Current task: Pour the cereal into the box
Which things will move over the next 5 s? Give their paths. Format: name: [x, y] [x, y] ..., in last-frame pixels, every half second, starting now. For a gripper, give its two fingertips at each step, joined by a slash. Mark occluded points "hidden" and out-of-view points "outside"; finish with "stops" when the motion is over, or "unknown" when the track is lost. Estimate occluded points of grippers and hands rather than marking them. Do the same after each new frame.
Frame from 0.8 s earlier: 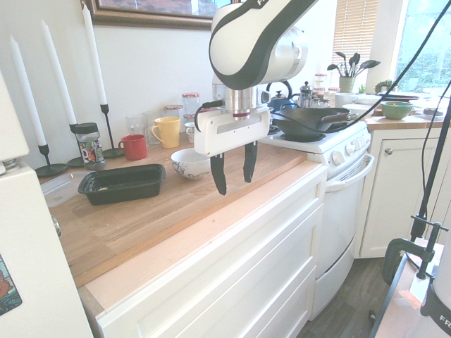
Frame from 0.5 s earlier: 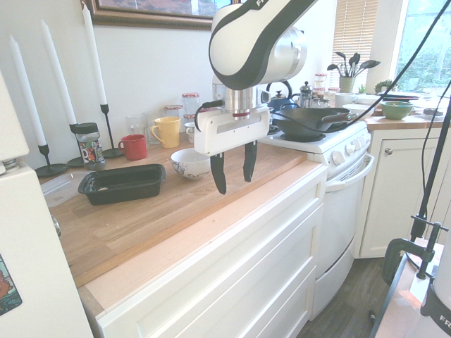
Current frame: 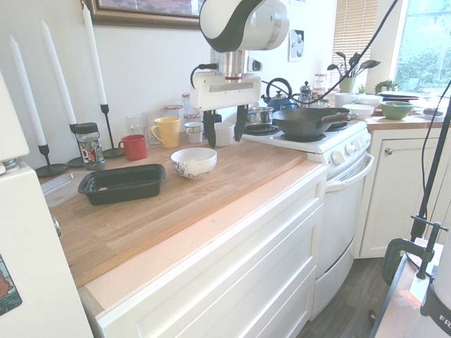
white patterned bowl: [194, 163] [194, 163] [194, 163] [193, 162] [193, 162] [192, 160] [187, 156] [179, 143] [171, 130] [152, 134] [143, 140]
tan cereal pieces: hidden hidden hidden hidden hidden hidden hidden hidden [168, 131] [151, 140] [144, 147]
gripper: [237, 137]/[213, 142] [225, 126]/[203, 128] [216, 143]/[195, 144] [214, 160]/[194, 161] [212, 161]/[193, 162] [208, 161]/[197, 162] [204, 156]/[202, 156] [203, 142]/[202, 142] [193, 122]/[192, 123] [167, 122]/[165, 123] [152, 117]/[151, 118]

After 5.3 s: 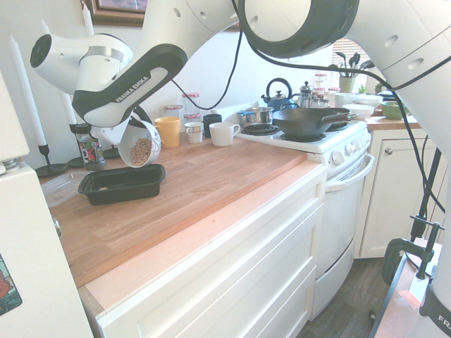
white patterned bowl: [140, 144] [136, 142] [136, 139] [132, 135] [131, 136] [131, 137] [136, 126] [152, 124] [170, 132] [186, 142] [195, 151]
tan cereal pieces: [141, 151] [136, 156] [133, 167] [128, 173] [126, 179] [124, 186] stops
gripper: [148, 119]/[147, 121] [140, 117]/[139, 119] [139, 110]/[138, 112] [133, 105]/[133, 107] [129, 109]/[130, 111] [124, 105]/[124, 107] [140, 94]/[139, 96] [171, 108]/[169, 109] [197, 124]/[196, 125] [203, 147]/[201, 146] [213, 155]/[212, 155]

